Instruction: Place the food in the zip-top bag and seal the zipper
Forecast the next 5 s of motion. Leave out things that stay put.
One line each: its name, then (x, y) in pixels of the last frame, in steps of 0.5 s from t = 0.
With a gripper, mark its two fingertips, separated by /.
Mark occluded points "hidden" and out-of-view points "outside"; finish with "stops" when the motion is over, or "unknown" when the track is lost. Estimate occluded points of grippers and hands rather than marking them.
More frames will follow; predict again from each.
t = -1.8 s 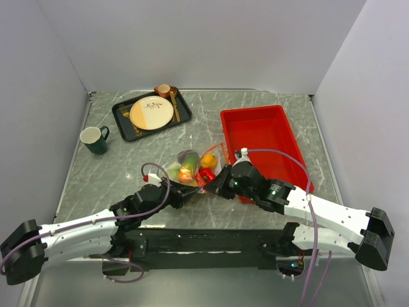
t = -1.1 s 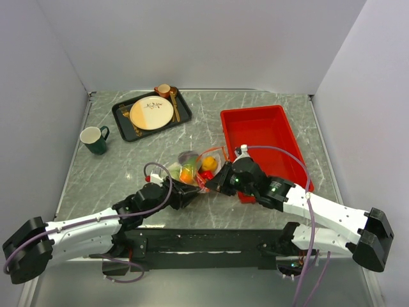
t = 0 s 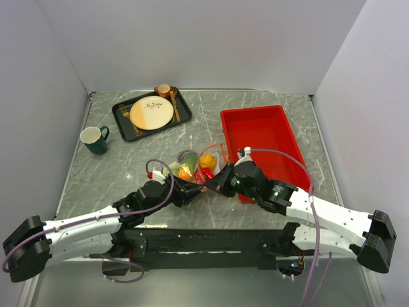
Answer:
clear zip-top bag of food with orange zipper: (195, 167) (196, 167) (197, 167) (198, 168) (200, 169) (204, 161) (208, 150) (208, 142) (182, 149) (200, 164) (199, 166)
robot's left gripper: (201, 190)/(202, 185) (200, 185)/(201, 184) (200, 184)/(200, 184) (203, 186)/(203, 186) (208, 189)/(208, 189) (209, 192)/(209, 192) (197, 185)/(206, 175) (153, 168)/(161, 155) (149, 167)/(162, 154) (182, 181)/(195, 171) (198, 194)/(206, 183)
robot's right gripper: (204, 184)/(205, 184) (203, 186)/(204, 187) (203, 186)/(204, 187) (207, 184)/(208, 185) (209, 186)/(210, 187) (213, 192)/(214, 193) (217, 167)/(218, 167) (183, 104)/(185, 104) (206, 164)/(207, 164) (218, 176)/(219, 177) (214, 182)/(215, 183)

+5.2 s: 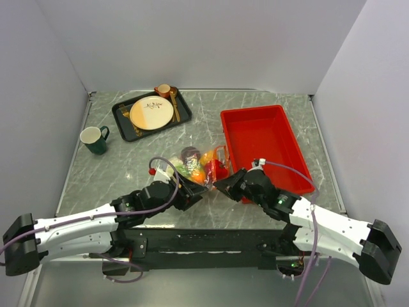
clear zip-top bag of food with orange zipper: (199, 166) (202, 168) (202, 171) (201, 173) (200, 173) (199, 174) (199, 174) (201, 173) (203, 175) (206, 178) (207, 178)
robot's left gripper: (201, 196)/(207, 188) (210, 201)/(215, 193) (207, 200)/(212, 192) (207, 198)/(210, 191) (207, 194)/(208, 191) (206, 191)/(206, 191) (206, 192)/(206, 192) (209, 193)/(209, 193) (212, 196)/(212, 196) (214, 202)/(214, 202) (205, 198)/(205, 198)
robot's right gripper: (214, 184)/(215, 185) (217, 184)/(218, 185) (215, 189)/(216, 190) (214, 191)/(215, 192) (212, 192)/(212, 193) (212, 193)/(212, 194) (212, 190)/(212, 191) (214, 189)/(215, 190) (218, 187)/(219, 188) (224, 185)/(224, 186) (224, 181)/(225, 181)

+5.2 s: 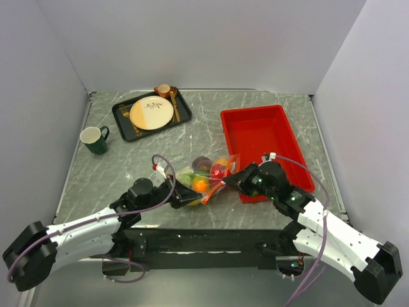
clear zip-top bag of food with orange zipper: (207, 177) (201, 180) (203, 178) (203, 177) (202, 177) (206, 177) (209, 174) (221, 158) (208, 150) (207, 156) (207, 161)
robot's left gripper: (201, 195)/(201, 195) (192, 201)/(192, 201) (194, 199)/(194, 199) (195, 195)/(195, 195) (195, 194)/(195, 194) (190, 193)/(190, 193) (185, 195)/(185, 195) (186, 183)/(193, 175) (163, 173)/(171, 163) (166, 174)/(176, 164) (180, 173)/(194, 168)
robot's right gripper: (225, 178)/(226, 179) (240, 165)/(240, 165) (228, 174)/(231, 179) (217, 183)/(220, 187) (217, 182)/(218, 183) (222, 179)/(222, 179) (234, 171)/(234, 171) (227, 149)/(227, 149) (214, 138)/(214, 138) (205, 146)/(205, 146) (198, 147)/(198, 147)

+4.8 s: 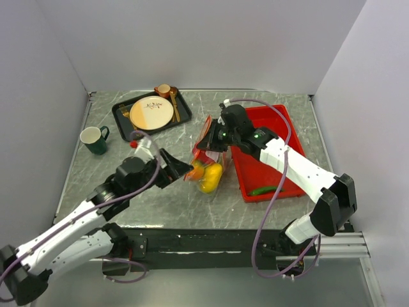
clear zip-top bag of food with orange zipper: (207, 161) (206, 161) (205, 161) (201, 159) (200, 161) (199, 163) (197, 165) (196, 166) (188, 164) (184, 164) (192, 164)
robot's left gripper: (180, 174)/(192, 166) (183, 164)/(196, 164) (190, 164)/(194, 164) (194, 161)/(194, 161) (189, 160)/(189, 160) (184, 165)/(184, 165) (180, 168)/(180, 168) (173, 170)/(184, 169) (134, 161)/(152, 151) (119, 166)/(136, 152) (141, 165)/(161, 154)
robot's right gripper: (199, 147)/(199, 147) (197, 148)/(197, 148) (195, 148)/(195, 148) (197, 145)/(197, 145) (198, 142)/(198, 142) (205, 136)/(205, 136) (212, 130)/(212, 130) (213, 127)/(213, 127) (193, 123)/(193, 123) (175, 129)/(175, 129) (219, 141)/(219, 141)

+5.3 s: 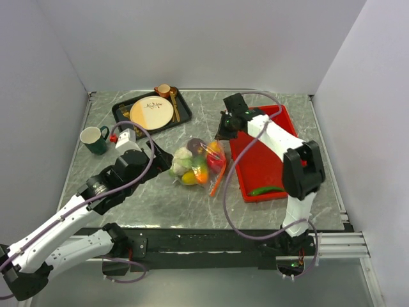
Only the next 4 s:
robot's left gripper: (151, 165)/(171, 155) (157, 165)/(177, 157) (162, 164)/(183, 156) (163, 162)/(184, 155) (159, 153)/(180, 147) (143, 133)/(164, 128) (136, 122)/(158, 118) (129, 121)/(152, 116) (124, 120)/(148, 114)
robot's right gripper: (217, 139)/(217, 139) (219, 128)/(235, 133) (246, 140)/(262, 147) (269, 149)/(284, 158) (272, 150)/(287, 159) (268, 141)/(288, 148) (262, 140)/(284, 144) (273, 140)/(294, 147) (275, 139)/(296, 146)

